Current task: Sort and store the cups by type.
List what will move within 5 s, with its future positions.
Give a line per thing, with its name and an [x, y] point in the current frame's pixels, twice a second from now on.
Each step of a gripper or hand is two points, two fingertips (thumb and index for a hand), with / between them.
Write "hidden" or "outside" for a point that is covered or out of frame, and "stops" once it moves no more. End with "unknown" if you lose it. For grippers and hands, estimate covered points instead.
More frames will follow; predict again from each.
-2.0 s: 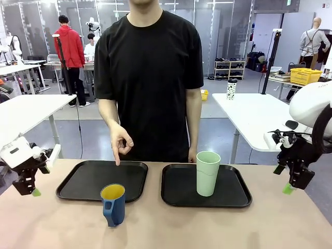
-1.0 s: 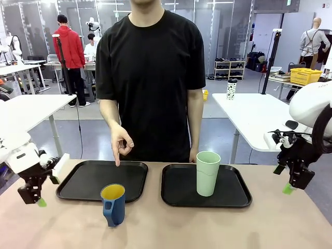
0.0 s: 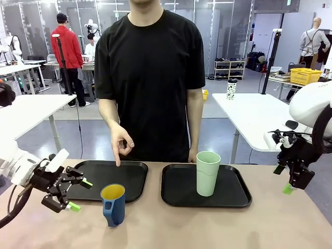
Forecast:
robot's left gripper: [79, 209]/[90, 187] [81, 214]/[94, 192] [84, 211]/[96, 191] [84, 213]/[96, 192] [94, 217]/[106, 197] [99, 217]/[111, 198] [105, 216]/[116, 197] [111, 216]/[121, 197] [116, 213]/[126, 194] [120, 217]/[131, 198] [126, 212]/[132, 200]

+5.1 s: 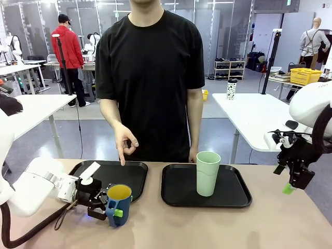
blue mug with yellow interior: [119, 205] [116, 202] [92, 186] [84, 181] [82, 176] [84, 169] [91, 157] [95, 154] [96, 157] [97, 161] [98, 165]
hand on the left: [136, 146]/[123, 165] [133, 141]/[132, 146] [118, 161]/[115, 168] [121, 161]/[118, 168] stops
robot's left gripper: [126, 211]/[132, 201] [122, 210]/[130, 196] [100, 194]/[109, 178] [88, 186]/[97, 171] [88, 187]/[97, 171] [91, 175]/[98, 161] [98, 158]/[104, 148] [101, 155]/[107, 146] [102, 161]/[107, 151] [103, 165]/[108, 155] [104, 169]/[109, 159]

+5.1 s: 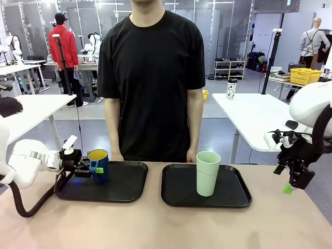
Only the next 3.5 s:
hand on the left: [123, 160]/[119, 168] [123, 160]/[119, 167] [123, 160]/[119, 167] [122, 160]/[118, 167] [121, 160]/[117, 168] [119, 160]/[115, 167] [115, 159]/[112, 167] [110, 159]/[107, 166]
hand on the right: [187, 162]/[191, 167] [187, 162]/[191, 167] [187, 162]/[191, 167] [187, 162]/[190, 167] [185, 162]/[189, 166] [183, 161]/[187, 164] [180, 161]/[184, 163] [174, 159]/[178, 161]
robot's left gripper: [104, 170]/[109, 159] [103, 173]/[108, 162] [100, 175]/[107, 161] [98, 175]/[104, 162] [94, 177]/[99, 164] [80, 177]/[85, 164] [63, 173]/[67, 159] [63, 173]/[67, 159]

